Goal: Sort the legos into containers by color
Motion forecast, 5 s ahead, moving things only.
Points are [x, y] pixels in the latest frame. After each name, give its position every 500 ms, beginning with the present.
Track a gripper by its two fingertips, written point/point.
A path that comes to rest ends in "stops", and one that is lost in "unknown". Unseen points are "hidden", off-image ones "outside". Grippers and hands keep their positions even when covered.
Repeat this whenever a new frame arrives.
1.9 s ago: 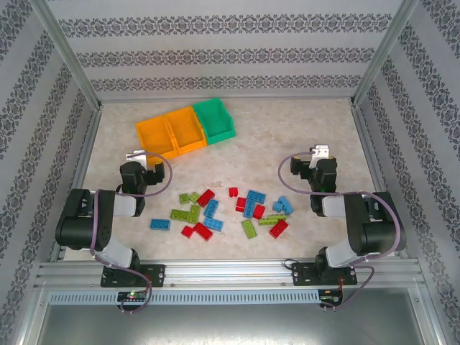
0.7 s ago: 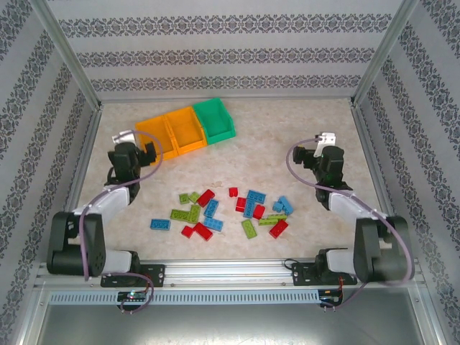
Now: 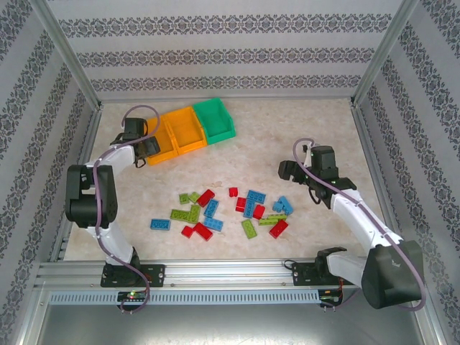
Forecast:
orange bin: [156, 140] [166, 139] [190, 146] [197, 148] stops
orange bin: [185, 130] [194, 129] [221, 143] [229, 147] stops
green bin: [214, 121] [222, 119] [252, 139] [261, 145] stops
long blue lego brick: [286, 205] [286, 205] [286, 205] [286, 205] [287, 206] hidden hidden hidden [262, 149] [265, 149] [267, 148]
robot's left gripper: [135, 152]/[152, 147] [151, 149]/[155, 147] [177, 153]/[182, 153] [179, 155]/[192, 156] [174, 157]/[190, 157] [171, 163]/[188, 163] [169, 166]/[186, 166] [171, 172]/[188, 172] [177, 180]/[194, 182] [196, 187]/[210, 194] [225, 189]/[239, 195]
robot's right gripper: [283, 167]/[305, 171] [277, 193]/[299, 194] [282, 197]/[300, 199] [280, 201]/[297, 202] [280, 199]/[292, 200] [280, 201]/[291, 201] [283, 199]/[289, 199] [273, 156]/[278, 156] [258, 138]/[264, 139] [255, 140]/[268, 141] [277, 148]/[294, 152]

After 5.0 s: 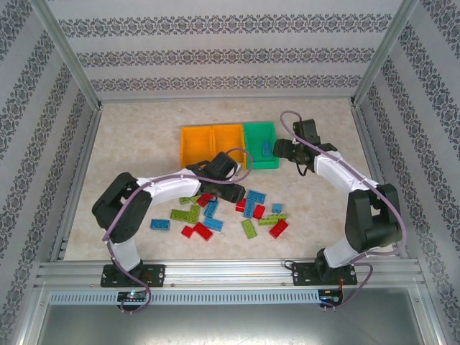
long blue lego brick: [256, 196] [256, 196] [256, 196] [256, 196] [256, 196] [256, 196] [267, 193] [267, 194] hidden hidden hidden
robot's left gripper: [226, 189]/[240, 195] [228, 191]/[238, 193] [226, 188]/[234, 190] [229, 155]/[237, 158] [222, 148]/[234, 151] [214, 152]/[231, 157] [204, 161]/[223, 165] [201, 166]/[220, 171] [199, 168]/[219, 172] [197, 171]/[218, 175] [197, 172]/[217, 176]
robot's right gripper: [278, 149]/[296, 153] [281, 160]/[299, 165] [284, 171]/[303, 175] [277, 186]/[296, 189] [262, 196]/[279, 195] [260, 194]/[272, 193] [271, 191]/[284, 192] [261, 194]/[279, 192] [259, 198]/[276, 195] [266, 196]/[275, 195] [265, 186]/[272, 186]

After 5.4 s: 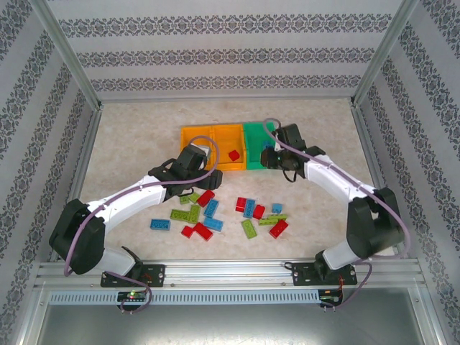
small blue lego brick: [277, 208] [277, 208] [277, 208] hidden hidden hidden hidden hidden [257, 157] hidden hidden
robot's left gripper: [197, 172]/[217, 176] [197, 174]/[217, 179] [197, 178]/[216, 183] [200, 179]/[220, 184] [201, 179]/[221, 184] [201, 179]/[221, 184] [203, 183]/[222, 190] [199, 187]/[219, 194] [201, 190]/[217, 197] [203, 190]/[217, 198] [207, 191]/[215, 196]
robot's right gripper: [265, 159]/[272, 160] [257, 148]/[269, 150] [267, 173]/[284, 175] [273, 210]/[288, 212] [271, 210]/[286, 212] [273, 209]/[282, 210] [270, 174]/[278, 176] [258, 148]/[268, 149] [252, 148]/[266, 149] [256, 151]/[272, 152] [259, 155]/[275, 156]

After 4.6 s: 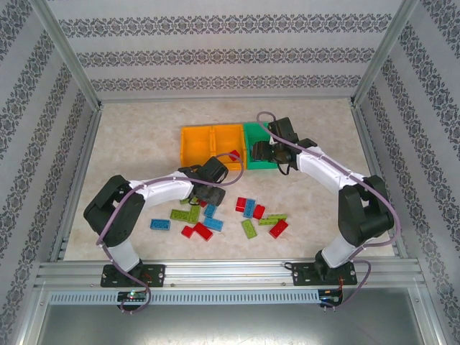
long red lego brick: [206, 198] [206, 199] [211, 189] [220, 163] [226, 142] [226, 144] stops
medium red lego brick: [259, 211] [259, 211] [259, 211] [259, 211] [259, 211] [261, 209] [264, 207] [265, 205] [263, 201] hidden [229, 153]
robot's left gripper: [204, 190]/[217, 197] [207, 191]/[215, 195] [213, 180]/[219, 184] [224, 139]/[231, 141] [224, 132]/[234, 135] [215, 140]/[236, 145] [203, 153]/[225, 157] [199, 162]/[221, 166] [196, 169]/[219, 173] [185, 178]/[208, 183] [199, 192]/[217, 200]
robot's right gripper: [257, 152]/[273, 154] [259, 155]/[276, 157] [266, 161]/[283, 163] [267, 179]/[283, 180] [257, 200]/[272, 200] [254, 212]/[269, 210] [256, 209]/[268, 208] [259, 204]/[272, 204] [257, 193]/[265, 193] [231, 154]/[238, 154] [226, 146]/[240, 147]

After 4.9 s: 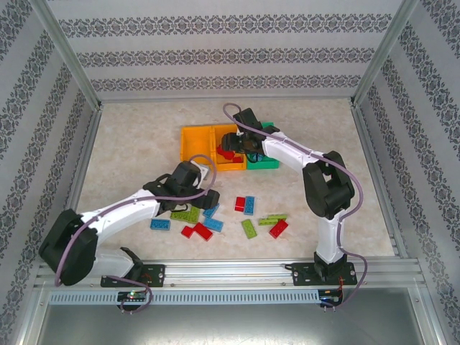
long blue lego brick: [211, 208] [211, 208] [223, 191] [236, 174] hidden hidden hidden hidden [262, 146] hidden hidden
robot's left gripper: [196, 189]/[215, 197] [207, 200]/[222, 209] [212, 203]/[219, 208] [231, 175]/[237, 179] [257, 139]/[264, 142] [258, 136]/[271, 140] [250, 140]/[267, 146] [239, 143]/[257, 149] [232, 150]/[250, 157] [205, 161]/[229, 168] [171, 184]/[196, 186]
robot's right gripper: [226, 145]/[240, 147] [251, 147]/[266, 150] [269, 169]/[286, 172] [282, 184]/[300, 188] [282, 200]/[299, 206] [276, 221]/[291, 227] [270, 231]/[286, 235] [271, 227]/[286, 232] [277, 229]/[285, 231] [266, 191]/[274, 192] [230, 146]/[237, 146]

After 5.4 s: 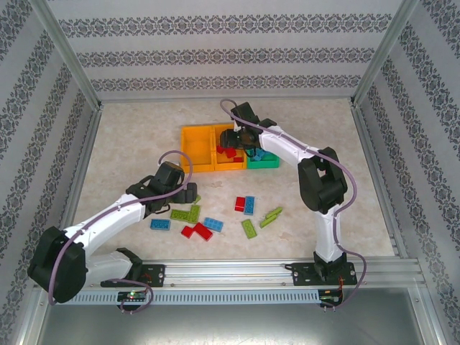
long lime green lego brick: [268, 221] [268, 221] [268, 221] hidden hidden hidden hidden hidden hidden hidden [219, 199]
long lime green lego brick: [274, 213] [274, 213] [274, 213] hidden hidden hidden hidden hidden hidden hidden [216, 189]
robot's right gripper: [225, 143]/[237, 143] [226, 164]/[248, 160] [253, 206]/[277, 200] [260, 218]/[283, 214] [257, 225]/[278, 219] [258, 223]/[278, 218] [260, 221]/[274, 217] [254, 212]/[269, 208] [226, 195]/[240, 190] [213, 201]/[229, 194] [214, 202]/[229, 194]

